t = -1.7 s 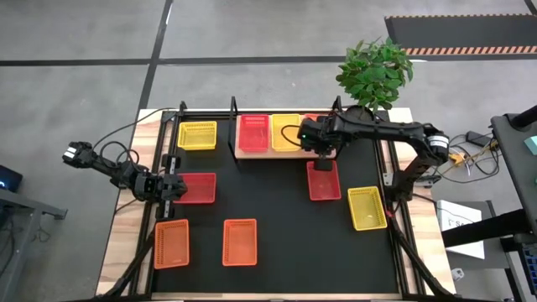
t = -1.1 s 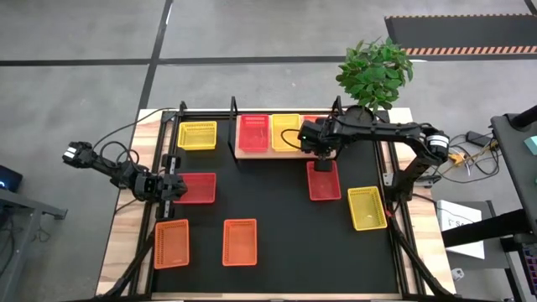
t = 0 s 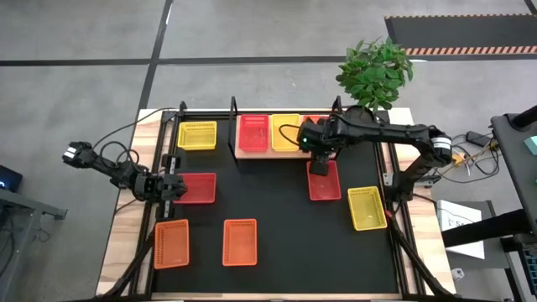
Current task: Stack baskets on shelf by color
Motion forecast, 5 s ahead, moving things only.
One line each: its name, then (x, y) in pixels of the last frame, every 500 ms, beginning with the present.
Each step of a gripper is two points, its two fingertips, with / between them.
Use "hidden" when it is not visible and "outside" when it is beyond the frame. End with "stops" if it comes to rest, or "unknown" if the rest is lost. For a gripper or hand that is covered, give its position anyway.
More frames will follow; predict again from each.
red basket: (323, 180) (323, 180) (323, 180) (323, 180) (323, 180) (323, 180) (323, 180) (323, 180) (323, 180) (315, 177) (303, 170)
left gripper: (187, 187)/(187, 190) (187, 187)/(187, 190) (187, 187)/(187, 190) (187, 187)/(187, 190) (184, 184)/(184, 187) (229, 189)/(229, 191) (274, 199)/(274, 201) (285, 206)/(285, 208) (278, 209)/(278, 210) (267, 205)/(267, 207) (255, 197)/(255, 199)
right gripper: (316, 140)/(323, 145) (310, 169)/(315, 177) (307, 194)/(312, 204) (311, 196)/(315, 208) (310, 188)/(312, 197) (313, 174)/(314, 181) (321, 169)/(321, 174) (327, 175)/(328, 179) (331, 186)/(334, 188) (326, 186)/(329, 189) (313, 180)/(316, 183)

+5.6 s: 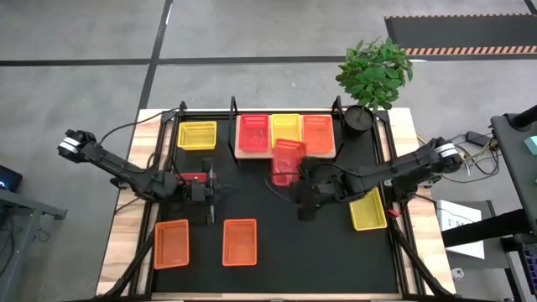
red basket: (288, 163) (277, 152) (266, 141) (255, 130) stops
left gripper: (239, 188)/(239, 190) (235, 187)/(235, 190) (232, 186)/(232, 189) (228, 185)/(228, 188) (228, 185)/(228, 188) (228, 185)/(228, 188) (245, 206)/(244, 209) (261, 227)/(259, 231) (254, 239)/(244, 246) (246, 241)/(231, 251) (236, 241)/(223, 250)
right gripper: (298, 174)/(301, 176) (287, 161)/(291, 164) (277, 149)/(280, 152) (266, 137)/(269, 139) (266, 137)/(270, 139) (261, 145)/(269, 150) (282, 160)/(287, 165) (304, 174)/(305, 180) (313, 178)/(314, 184) stops

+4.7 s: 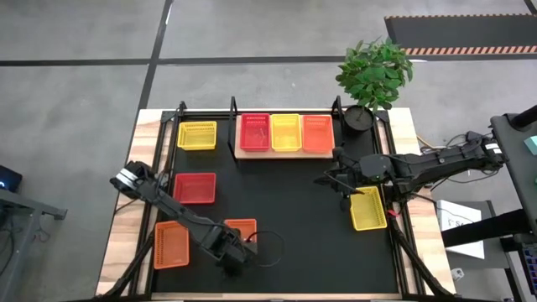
orange basket: (240, 242) (240, 241) (249, 229) (271, 206) (280, 197) (280, 197) (279, 197) (281, 190) (285, 179) (298, 157) (317, 128)
left gripper: (244, 240)/(228, 252) (233, 241)/(225, 247) (239, 231)/(236, 233) (261, 208)/(258, 211) (270, 198)/(266, 200) (264, 191)/(262, 197) (253, 188)/(253, 197) (248, 187)/(248, 197) stops
right gripper: (314, 180)/(315, 184) (315, 180)/(316, 185) (315, 180)/(316, 186) (311, 182)/(313, 191) (300, 187)/(303, 201) (288, 194)/(294, 206) (286, 199)/(292, 206) (290, 193)/(295, 198) (295, 182)/(299, 185) (309, 161)/(312, 163) (328, 133)/(331, 136)

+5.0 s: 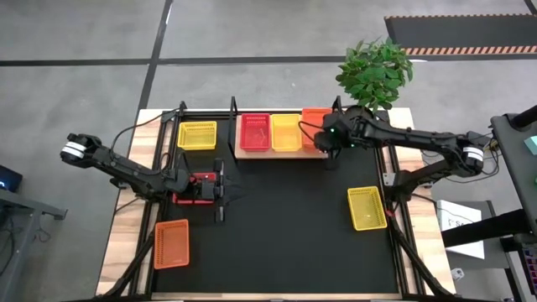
right gripper: (328, 133)/(331, 136) (329, 132)/(332, 134) (329, 133)/(333, 135) (330, 134)/(334, 136) (330, 135)/(335, 138) (329, 136)/(336, 140) (326, 134)/(332, 139) (318, 130)/(323, 134) (309, 129)/(314, 132) (316, 133)/(321, 136) (323, 133)/(327, 136)

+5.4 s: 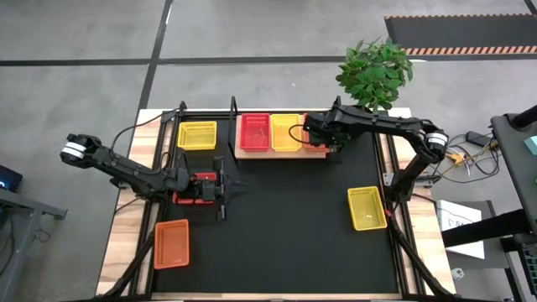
left gripper: (248, 184)/(248, 193) (248, 184)/(248, 193) (248, 184)/(248, 193) (248, 184)/(248, 193) (248, 181)/(248, 191) (247, 176)/(248, 185) (239, 165)/(243, 172) (217, 178)/(224, 187) (207, 186)/(218, 194) (207, 188)/(216, 194) (210, 189)/(214, 192)
right gripper: (328, 133)/(332, 136) (323, 133)/(327, 136) (317, 134)/(322, 137) (312, 134)/(316, 138) (308, 158)/(310, 162) (306, 178)/(306, 183) (310, 183)/(311, 187) stops

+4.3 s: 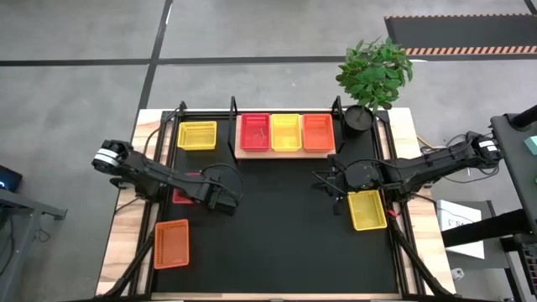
red basket: (195, 188) (196, 186) (211, 188) (251, 184) (258, 142) (258, 126) (256, 128) stops
left gripper: (206, 187)/(217, 195) (209, 189)/(215, 193) (219, 193)/(221, 196) (240, 190)/(238, 193) (247, 148)/(244, 150) (248, 132)/(244, 134) (245, 134)/(241, 135) (249, 138)/(243, 141) (255, 145)/(246, 149) (269, 178)/(264, 188) (277, 194)/(275, 205)
right gripper: (311, 185)/(312, 188) (311, 185)/(312, 188) (311, 185)/(312, 188) (312, 185)/(313, 188) (313, 185)/(314, 189) (313, 185)/(314, 189) (314, 185)/(315, 189) (314, 187)/(315, 190) (315, 189)/(315, 192) (316, 194)/(317, 198) (328, 210)/(331, 215)

